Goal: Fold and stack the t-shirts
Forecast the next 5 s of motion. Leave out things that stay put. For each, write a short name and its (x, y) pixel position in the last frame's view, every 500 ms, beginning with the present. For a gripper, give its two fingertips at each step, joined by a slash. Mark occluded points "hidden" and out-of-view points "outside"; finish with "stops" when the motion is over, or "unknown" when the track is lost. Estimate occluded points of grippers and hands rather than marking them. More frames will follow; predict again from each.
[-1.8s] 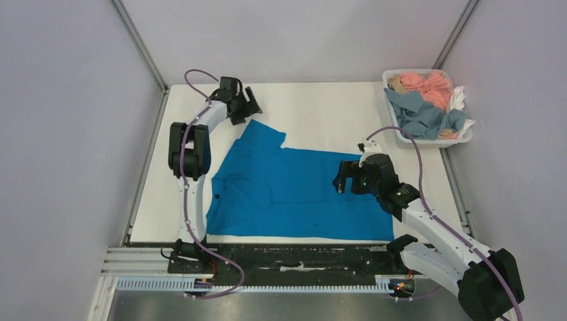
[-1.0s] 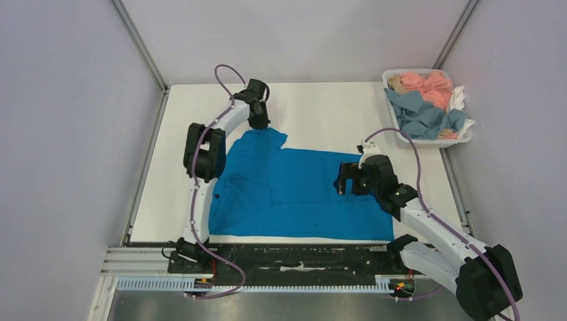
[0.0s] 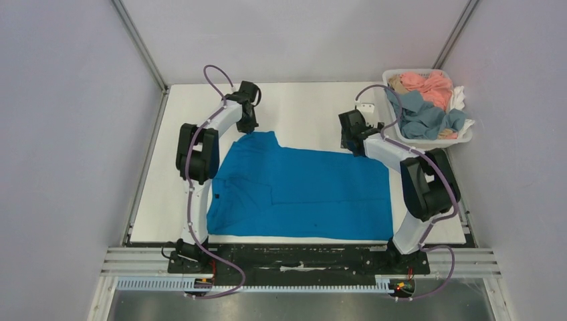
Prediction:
bright blue t-shirt: (295, 191) (294, 190) (294, 190) (294, 190) (294, 190) (295, 191) (297, 195) (298, 200) stops
robot's left gripper: (249, 132)/(249, 132) (243, 130)/(243, 130) (245, 130)/(245, 130) (245, 129)/(245, 129) (247, 129)/(247, 129) (250, 129)/(250, 129) (247, 153)/(247, 153) (233, 171)/(233, 171) (235, 196)/(235, 196) (232, 219)/(247, 210) (246, 202)/(262, 193)
robot's right gripper: (354, 142)/(377, 145) (363, 151)/(384, 154) (362, 147)/(381, 150) (369, 150)/(379, 152) (374, 153)/(374, 153) (371, 149)/(371, 149) (373, 160)/(373, 160) (377, 164)/(377, 164) (378, 169)/(378, 169) (376, 191)/(396, 193) (351, 176)/(376, 176)

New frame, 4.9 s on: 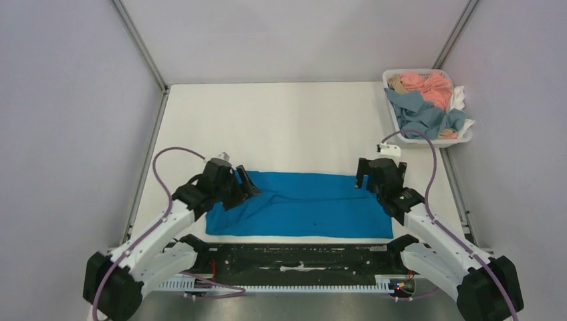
bright blue t-shirt: (299, 205) (300, 197) (301, 181) (301, 169) (283, 180) (280, 181) (280, 181) (290, 170) (295, 159) stops
robot's left gripper: (244, 201)/(260, 192) (249, 186)/(263, 175) (256, 153)/(268, 141) (267, 134)/(279, 122) (268, 131)/(281, 119) (265, 126)/(278, 115) (220, 144)/(237, 134) (235, 183)/(251, 174) (251, 198)/(268, 192) (253, 222)/(266, 219) (264, 221)/(264, 221)
robot's right gripper: (360, 176)/(386, 178) (354, 184)/(378, 186) (359, 181)/(383, 183) (329, 189)/(350, 185) (287, 252)/(299, 232) (281, 187)/(301, 174) (254, 140)/(273, 129) (272, 133)/(292, 127) (279, 122)/(298, 115) (297, 139)/(319, 131) (319, 183)/(341, 178)

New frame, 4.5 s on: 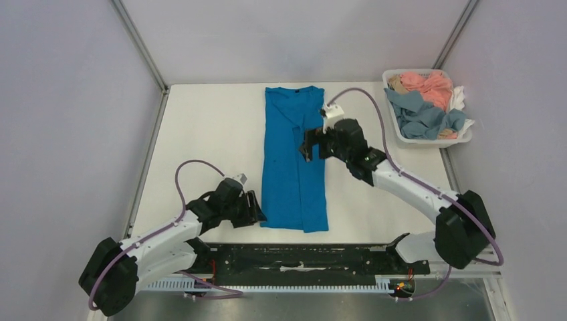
bright blue t-shirt: (295, 159) (295, 159) (295, 159) (295, 162) (294, 165) (294, 150) (293, 140) (293, 137) stops
robot's left gripper: (254, 222)/(266, 219) (264, 221)/(264, 221) (264, 221)/(264, 221) (264, 222)/(264, 222) (266, 230)/(266, 230) (275, 186)/(275, 186) (267, 151)/(267, 151) (271, 140)/(271, 140) (261, 139)/(273, 132) (252, 171)/(267, 163) (263, 175)/(270, 171)
robot's right gripper: (300, 147)/(322, 139) (319, 187)/(340, 181) (316, 226)/(328, 222) (323, 227)/(323, 227) (324, 235)/(324, 235) (318, 185)/(318, 185) (320, 148)/(320, 148) (321, 138)/(321, 138) (311, 131)/(329, 128) (316, 169)/(335, 167) (313, 173)/(331, 172)

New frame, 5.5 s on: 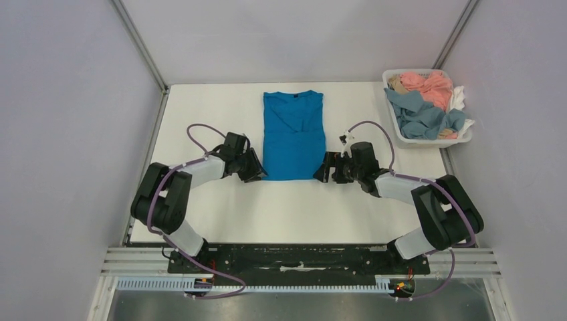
bright blue t-shirt: (293, 135) (294, 135) (298, 144) (299, 166) (296, 180) (295, 163) (293, 156) stops
robot's left gripper: (261, 178)/(267, 175) (268, 176)/(268, 176) (269, 177)/(269, 177) (272, 220)/(272, 220) (266, 230)/(266, 230) (268, 179)/(268, 179) (258, 141)/(258, 141) (260, 126)/(260, 126) (259, 130)/(271, 124) (271, 129)/(285, 122) (272, 126)/(286, 118)
robot's right gripper: (314, 175)/(331, 175) (313, 174)/(325, 174) (321, 180)/(321, 180) (327, 222)/(327, 222) (331, 230)/(331, 230) (326, 178)/(326, 178) (327, 141)/(327, 141) (324, 130)/(324, 130) (317, 123)/(331, 124) (301, 130)/(317, 129) (296, 125)/(312, 126)

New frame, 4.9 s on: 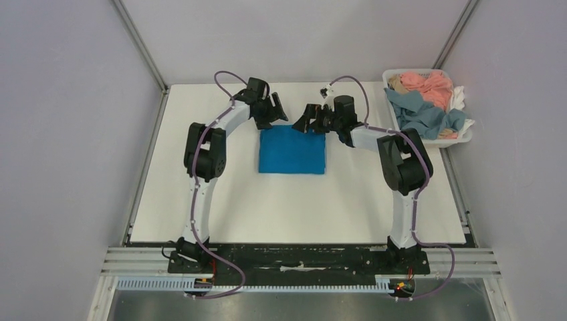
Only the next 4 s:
bright blue t-shirt: (292, 150) (292, 159) (297, 167) (297, 166) (294, 162) (262, 144) (227, 125) (202, 119) (201, 119)
robot's left gripper: (273, 126)/(287, 119) (271, 133)/(285, 126) (255, 132)/(273, 125) (255, 168)/(267, 163) (270, 162)/(270, 162) (235, 136)/(235, 136) (199, 118)/(199, 118) (174, 114)/(174, 114) (167, 114)/(184, 110)
robot's right gripper: (294, 127)/(309, 126) (299, 136)/(314, 137) (313, 133)/(332, 134) (335, 162)/(356, 164) (339, 162)/(361, 165) (352, 159)/(376, 162) (359, 160)/(384, 164) (365, 162)/(391, 167) (374, 164)/(400, 170)

